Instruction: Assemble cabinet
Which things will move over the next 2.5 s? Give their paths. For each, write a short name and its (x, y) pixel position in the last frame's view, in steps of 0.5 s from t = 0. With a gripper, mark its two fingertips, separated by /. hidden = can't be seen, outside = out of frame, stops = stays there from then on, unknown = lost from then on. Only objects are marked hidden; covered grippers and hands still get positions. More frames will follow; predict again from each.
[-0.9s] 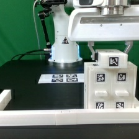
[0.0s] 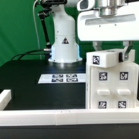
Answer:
white cabinet body with doors: (112, 89) (112, 89) (110, 89) (108, 89) stops
gripper: (103, 59)/(122, 60) (108, 58)/(118, 60) (112, 58)/(112, 61) (115, 56)/(115, 60) (128, 46)/(131, 47) (127, 47)/(131, 49)

